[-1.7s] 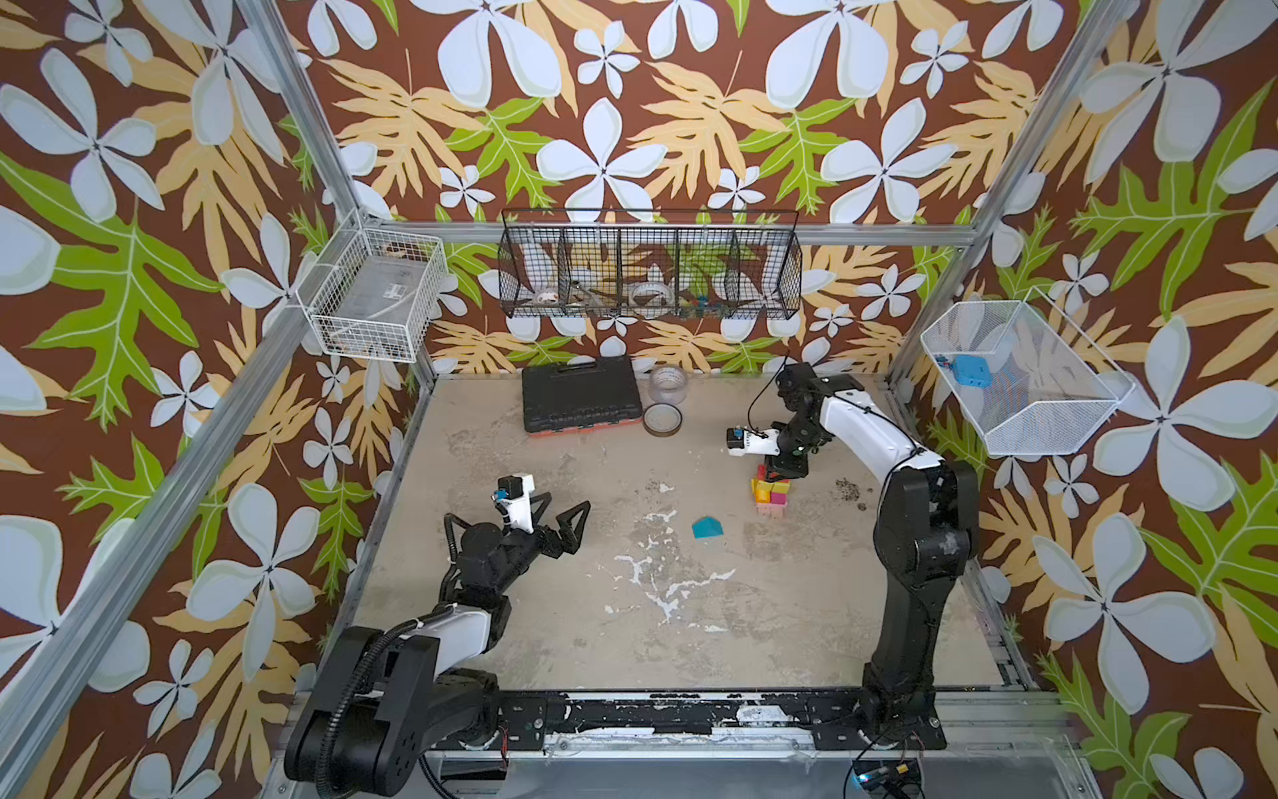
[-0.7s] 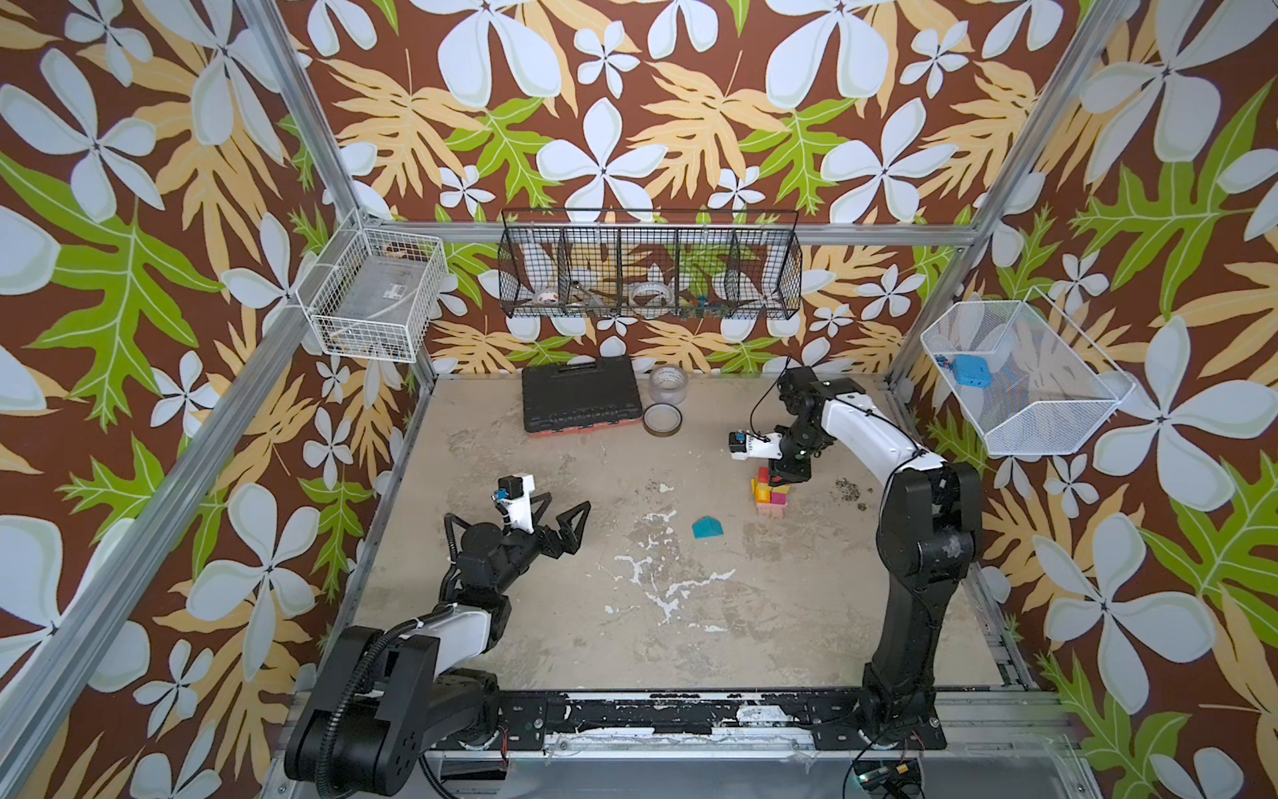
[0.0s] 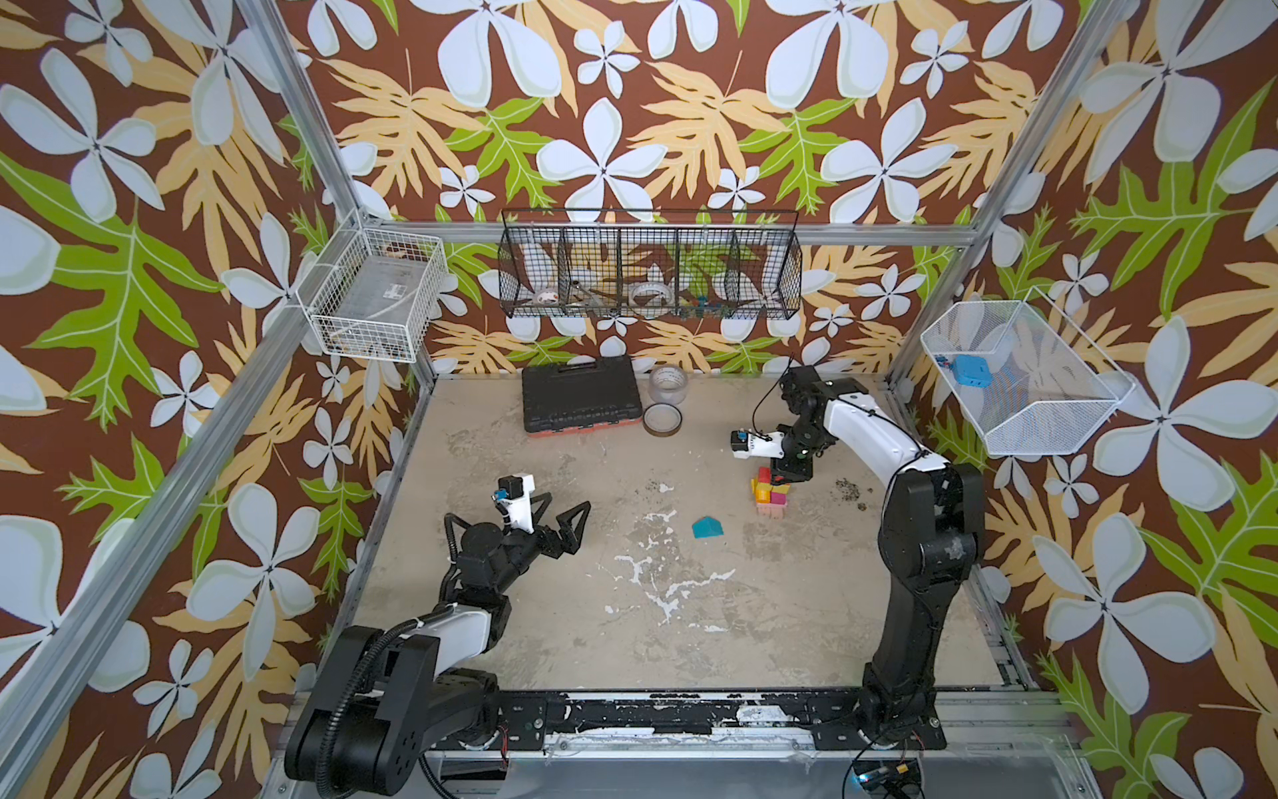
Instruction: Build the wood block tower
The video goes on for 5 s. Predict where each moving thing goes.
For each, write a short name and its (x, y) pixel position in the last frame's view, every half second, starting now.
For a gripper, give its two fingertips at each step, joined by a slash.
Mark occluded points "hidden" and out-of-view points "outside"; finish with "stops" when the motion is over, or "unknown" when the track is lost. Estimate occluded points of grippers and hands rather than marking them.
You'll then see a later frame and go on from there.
teal arch-shaped wood block: (707, 527) (707, 527) (707, 527) (707, 527) (704, 521) (702, 515) (724, 483) (745, 465) (756, 468) (772, 470) (782, 470)
robot's right gripper: (773, 484)/(774, 468) (768, 478)/(769, 454) (712, 504)/(707, 478) (714, 543)/(707, 503) (711, 543)/(706, 503) (705, 522)/(704, 516) (722, 490)/(721, 481) (757, 466)/(758, 456) (764, 474)/(765, 464) (774, 482)/(775, 472) (786, 483)/(786, 473)

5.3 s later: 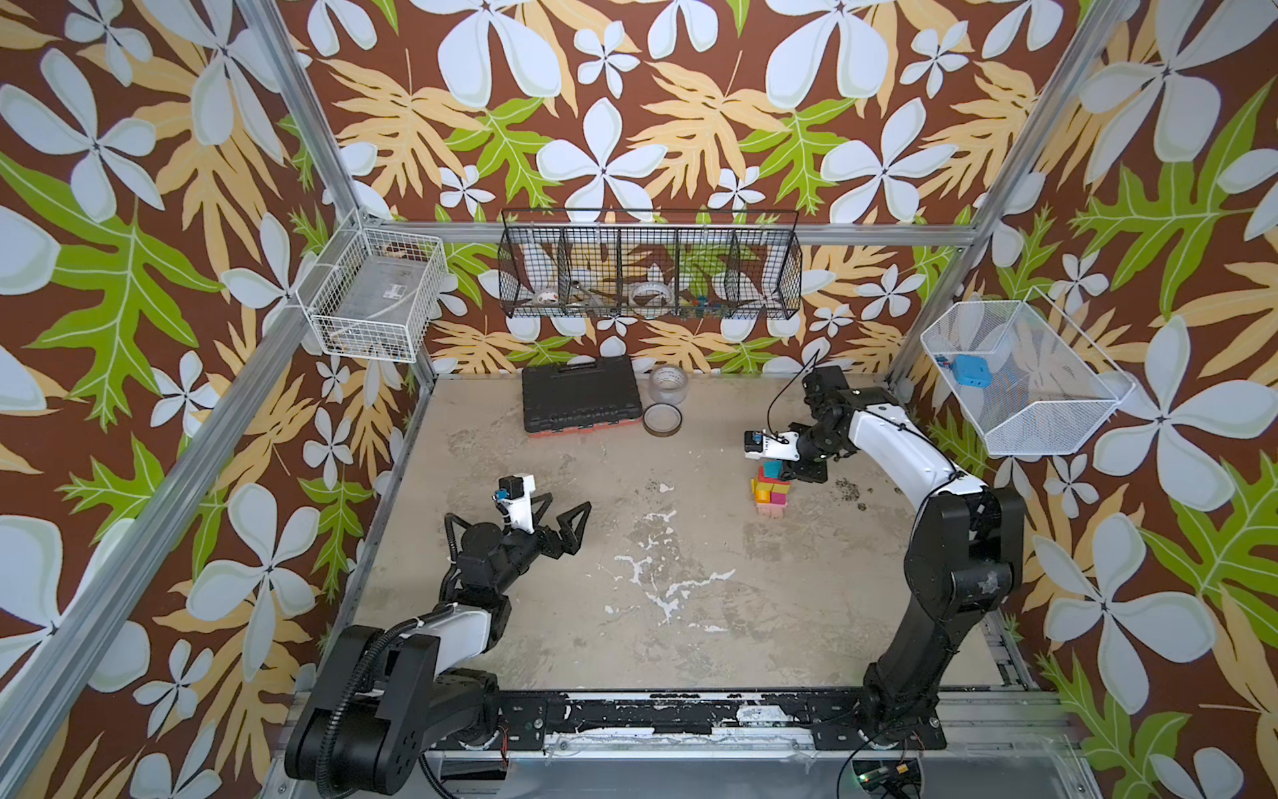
robot's right gripper: (780, 477)/(780, 468) (776, 479)/(776, 470) (777, 479)/(777, 468) (775, 485)/(775, 463) (770, 487)/(768, 465) (769, 486)/(768, 469) (769, 486)/(767, 471) (768, 485)/(767, 469) (767, 483)/(766, 459) (765, 453)/(779, 415) (824, 479)/(882, 470)

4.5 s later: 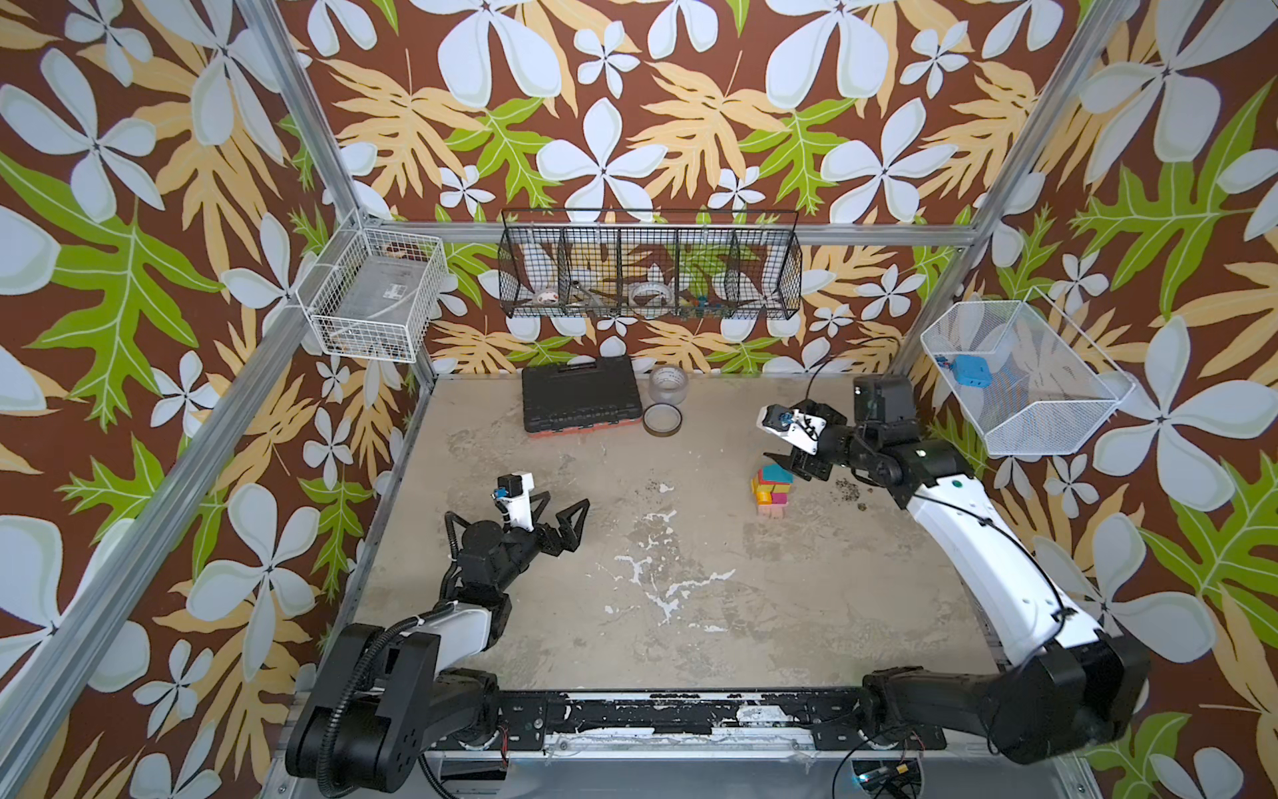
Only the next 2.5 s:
robot's left gripper: (549, 494)/(587, 502) (532, 495)/(573, 496) (492, 497)/(536, 484) (475, 476)/(525, 465) (466, 489)/(515, 477) (484, 492)/(533, 489)
robot's right gripper: (765, 453)/(779, 415) (824, 479)/(882, 470) (841, 491)/(892, 504) (829, 494)/(879, 502) (815, 484)/(866, 486) (813, 486)/(864, 488)

